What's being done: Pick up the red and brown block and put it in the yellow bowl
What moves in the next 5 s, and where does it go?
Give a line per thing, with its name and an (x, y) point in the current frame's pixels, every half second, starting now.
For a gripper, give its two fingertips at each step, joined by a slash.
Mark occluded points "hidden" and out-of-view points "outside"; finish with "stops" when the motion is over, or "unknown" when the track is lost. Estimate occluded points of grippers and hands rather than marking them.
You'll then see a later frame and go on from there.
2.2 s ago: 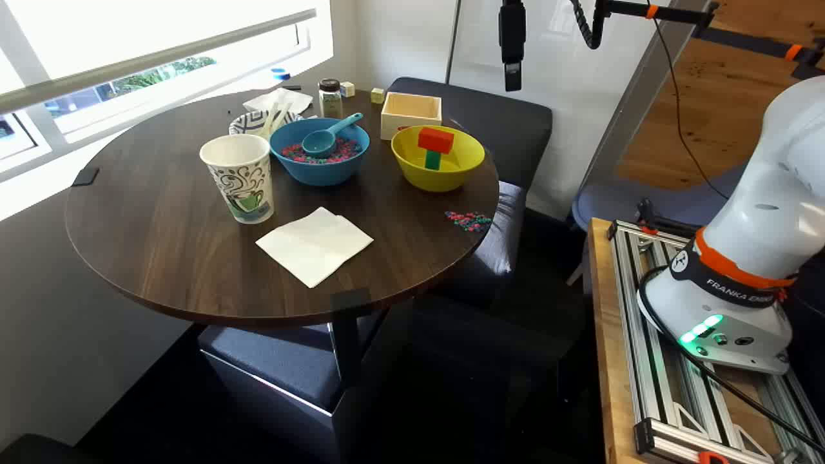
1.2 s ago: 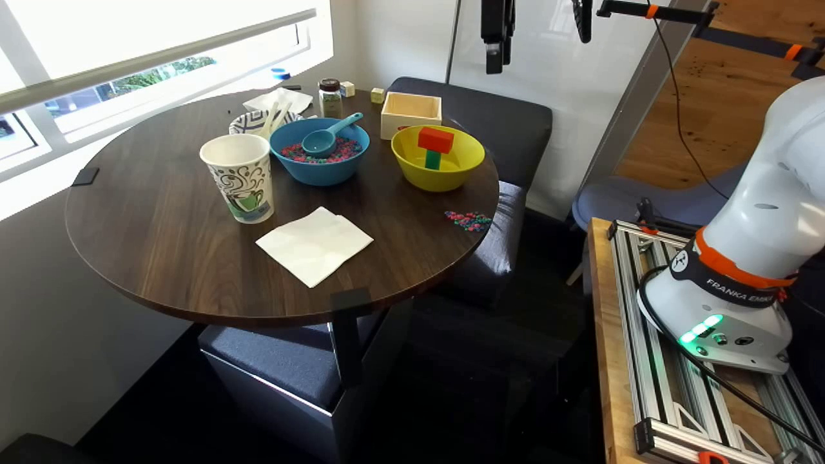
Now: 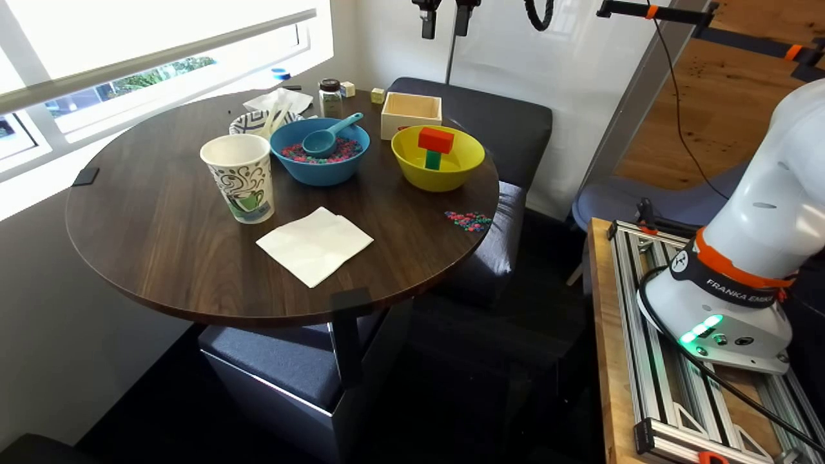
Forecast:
gripper: (460, 36)/(431, 40) (427, 3)/(397, 5) (405, 9)/(376, 14) (405, 5)/(376, 9) (396, 36)/(368, 41) (382, 62)/(356, 69) (370, 65)/(343, 69) (360, 76)/(334, 80) (354, 76)/(327, 80) (354, 81)/(329, 85) (356, 83)/(336, 88)

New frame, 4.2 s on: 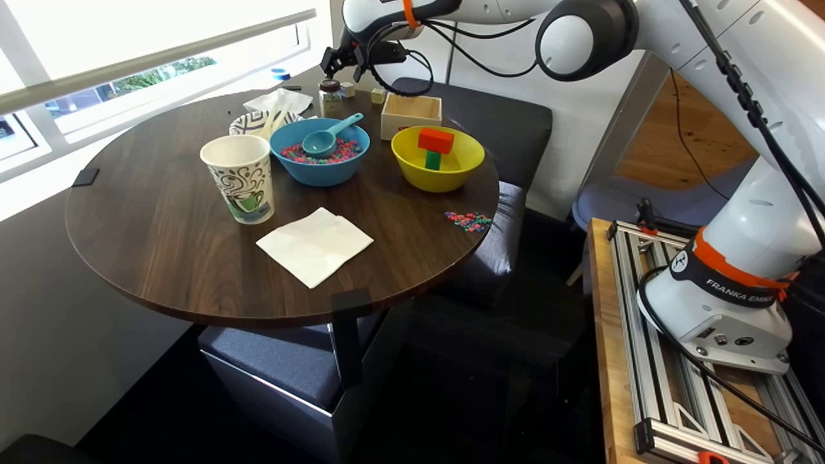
small wooden letter block: (347, 89) (347, 89) (348, 89) (349, 89) (346, 79) (353, 24) (377, 6) (384, 1) hidden hidden (433, 1)
gripper: (354, 80)/(328, 84) (354, 81)/(330, 85) (357, 83)/(340, 88) (355, 86)/(345, 90) (350, 79)/(342, 82) (357, 21)/(349, 23) (384, 5)/(377, 3) outside outside outside outside

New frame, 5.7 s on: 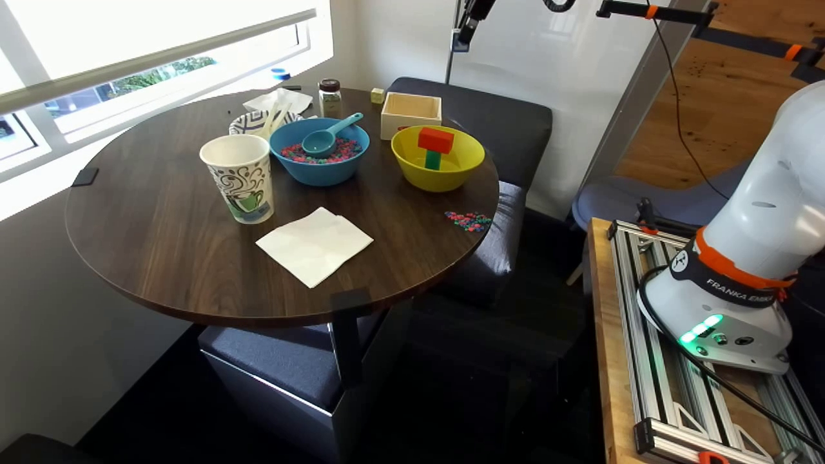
small wooden letter block: (459, 41) (478, 70) (469, 86) (452, 99) (437, 109) (436, 110) (437, 113) (439, 119) (440, 127) stops
gripper: (461, 36)/(463, 41) (484, 72)/(489, 80) (473, 66)/(474, 74) (458, 89)/(455, 99) (443, 105)/(439, 111) (443, 105)/(439, 112) (444, 108)/(440, 115) (445, 113)/(441, 120) (445, 121)/(441, 127) stops

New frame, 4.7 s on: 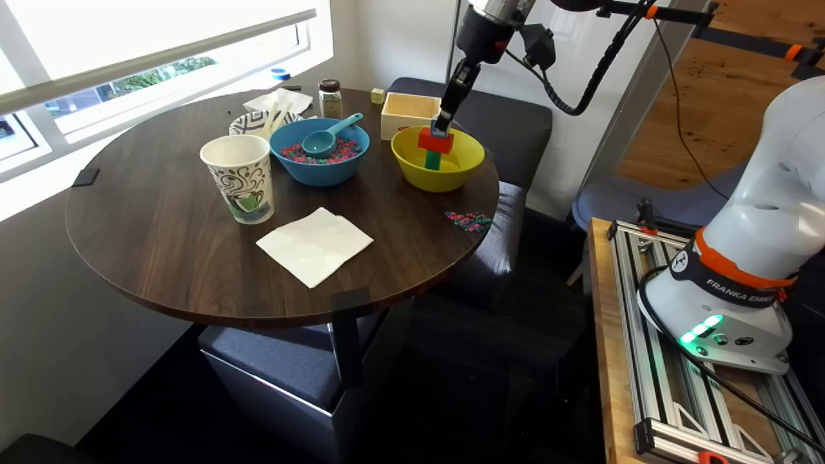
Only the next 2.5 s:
small wooden letter block: (438, 128) (438, 128) (439, 128) (441, 130) (448, 155) (452, 165)
gripper: (444, 122)/(441, 129) (443, 121)/(439, 128) (443, 121)/(440, 128) (447, 112)/(438, 128) (447, 108)/(436, 128) (446, 104)/(435, 123)

